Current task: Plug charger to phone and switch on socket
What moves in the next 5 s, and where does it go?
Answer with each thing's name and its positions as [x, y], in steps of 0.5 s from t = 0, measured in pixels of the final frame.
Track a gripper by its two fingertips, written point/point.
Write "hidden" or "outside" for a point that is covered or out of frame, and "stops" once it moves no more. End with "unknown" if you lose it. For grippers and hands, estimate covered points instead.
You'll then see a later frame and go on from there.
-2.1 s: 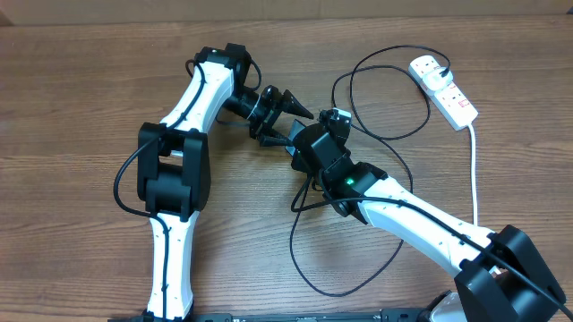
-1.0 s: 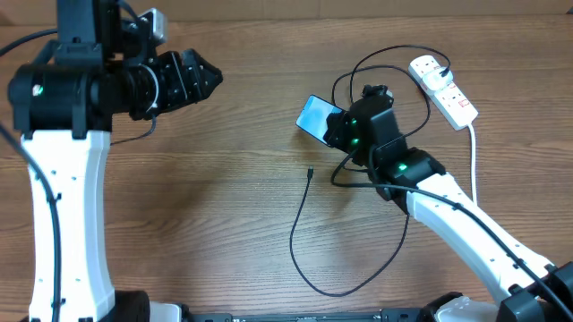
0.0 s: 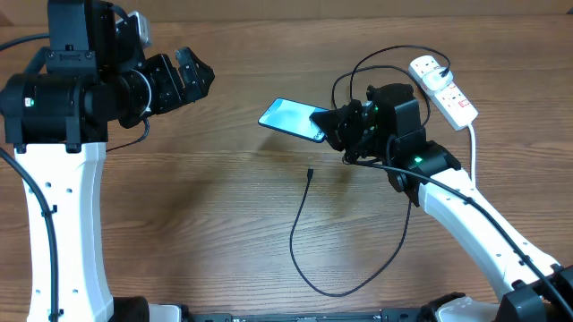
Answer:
blue-screen Galaxy phone: [295, 120] [293, 121] [288, 123] [287, 123] [286, 124] [284, 119] [282, 107] [280, 96] [275, 88] [276, 83] [276, 81]
robot's left gripper: [161, 98]/[208, 76] [161, 98]/[208, 76] [161, 98]/[208, 76] [161, 98]/[208, 76] [161, 98]/[208, 76] [161, 96]/[208, 74] [177, 105]/[211, 64] [227, 107]/[244, 65] [250, 92]/[267, 53] [253, 86]/[268, 55] [262, 79]/[276, 52]
robot's right gripper: [315, 119]/[315, 119] [313, 120]/[313, 120] [308, 122]/[308, 122] [308, 122]/[308, 122] [307, 123]/[307, 123] [303, 115]/[303, 115] [303, 108]/[303, 108] [297, 102]/[297, 102] [293, 95]/[293, 95] [293, 86]/[293, 86] [293, 80]/[293, 80]

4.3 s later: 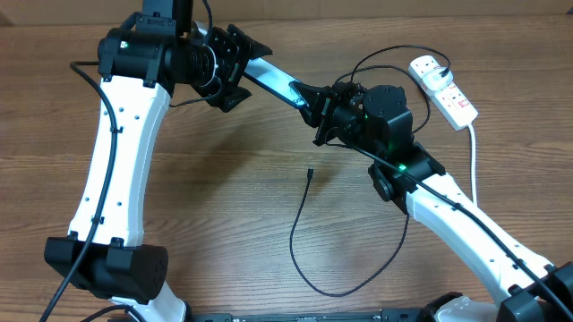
blue-screen Galaxy phone: [276, 83] [276, 82] [276, 81] [276, 79] [278, 76] [280, 68] [262, 79] [256, 89] [259, 98] [262, 105] [264, 112]
robot's left gripper: [250, 90]/[266, 55] [261, 82]/[277, 52] [262, 76]/[274, 54] [269, 77]/[279, 58] [272, 74]/[280, 59] [276, 65]/[276, 64] [268, 64]/[268, 64] [223, 78]/[223, 78] [253, 93]/[253, 93] [267, 104]/[267, 104] [269, 112]/[269, 112]
robot's right gripper: [293, 88]/[293, 88] [293, 81]/[293, 81] [293, 83]/[293, 83] [292, 83]/[292, 83] [293, 79]/[293, 80] [295, 75]/[293, 79] [300, 66]/[289, 106] [315, 132]/[340, 164] [318, 155]/[355, 171] [317, 168]/[356, 176] [316, 183]/[342, 188]

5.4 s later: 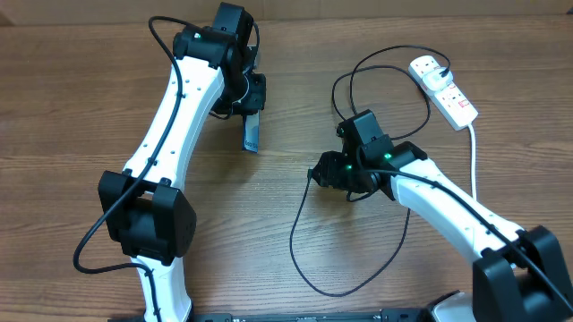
blue-screen Galaxy phone: [252, 112] [250, 112] [242, 111] [235, 111] [227, 111] [227, 111] [227, 111] [227, 111] [245, 106] [248, 92] [247, 85]
black charger cable plug: [310, 174] [310, 174] [311, 174] [312, 174] [313, 174] [315, 175] [316, 175] [316, 175] [309, 172] [290, 175] [275, 174]
robot's left gripper: [253, 110]/[253, 110] [250, 110]/[250, 110] [228, 109]/[229, 109] [227, 111]/[227, 111] [227, 111]/[227, 111] [227, 111]/[227, 111] [227, 111]/[227, 111] [227, 111]/[227, 111] [237, 109]/[237, 109] [252, 86]/[252, 86] [252, 79]/[252, 79]
robot's right gripper: [316, 176]/[336, 180] [313, 169]/[332, 172] [304, 166]/[322, 169] [307, 176]/[322, 179] [316, 178]/[328, 180] [315, 179]/[322, 180] [317, 179]/[321, 180] [318, 179]/[320, 180] [317, 177]/[317, 177] [289, 185]/[289, 185] [276, 185]/[276, 185]

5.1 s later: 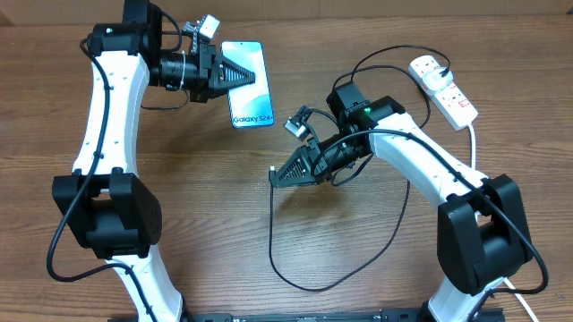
blue-screen Galaxy phone: [247, 84] [251, 96] [255, 104] [252, 101] [229, 99] stops
black charger cable plug: [272, 173] [270, 168] [268, 163] [271, 161] [288, 159] [305, 161] [318, 163] stops
robot's left gripper: [252, 79]/[252, 79] [254, 99]/[254, 99] [262, 99]/[262, 99] [263, 93]/[263, 93] [230, 99]/[230, 99] stops
robot's right gripper: [275, 183]/[275, 183] [272, 178]/[272, 178] [271, 176]/[271, 176] [272, 173]/[272, 173] [296, 164]/[296, 164] [316, 163]/[316, 163] [321, 167]/[322, 168] [313, 164]/[333, 171] [307, 159]/[331, 170] [317, 167]/[334, 175] [321, 171]/[323, 172]

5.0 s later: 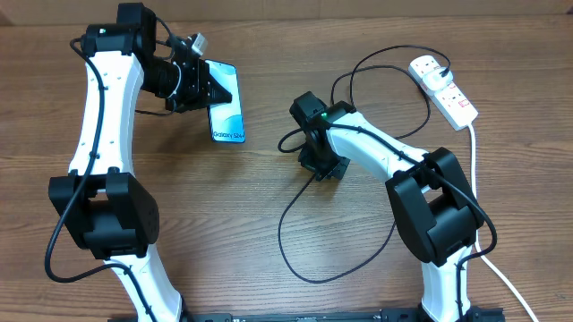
blue-screen Galaxy phone: [225, 101] [225, 101] [235, 90] [246, 79] stops
black charger cable plug: [320, 166] [319, 168] [293, 163] [268, 158] [265, 146] [261, 135] [260, 134] [258, 134] stops
robot's left gripper: [228, 99]/[228, 99] [228, 99]/[228, 99] [245, 86]/[245, 86] [251, 72]/[251, 72] stops
robot's right gripper: [321, 171]/[323, 172] [320, 171]/[320, 171] [298, 166]/[298, 166] [273, 172]/[273, 172] [270, 160]/[270, 160] [265, 150]/[265, 150] [264, 149]/[264, 149] [264, 146]/[264, 146] [262, 147]/[262, 147] stops

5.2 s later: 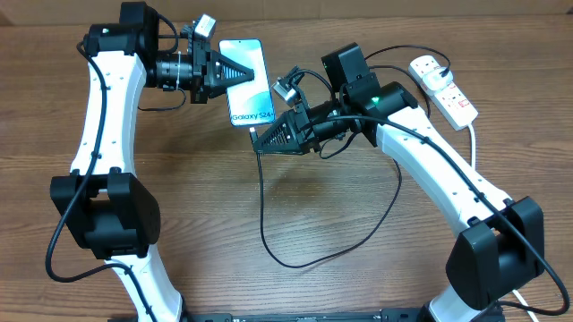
blue-screen Galaxy phone: [246, 82] [246, 82] [246, 82] [246, 83] [246, 83] [246, 83] [244, 84] [242, 85] [233, 90] [239, 111] [261, 120]
black charger cable plug: [253, 134] [253, 135] [253, 134] [255, 132] [256, 131] [255, 130] [253, 131] [251, 133] [242, 138] [244, 157] [261, 162]
robot's left gripper: [252, 76]/[252, 76] [252, 76]/[252, 76] [252, 77]/[252, 77] [252, 77]/[252, 77] [252, 77]/[252, 77] [251, 77]/[251, 77] [250, 79]/[250, 79] [249, 79]/[249, 79] [239, 85]/[239, 85] [243, 108]/[243, 108] [265, 122]/[265, 122]
robot's right gripper: [258, 148]/[258, 148] [258, 149]/[258, 149] [258, 148]/[258, 148] [261, 145]/[261, 145] [260, 143]/[260, 143] [258, 138]/[258, 138] [256, 138]/[256, 138] [256, 136]/[258, 138] [259, 134]/[272, 140] [263, 140]/[281, 147] [266, 144]/[285, 149]

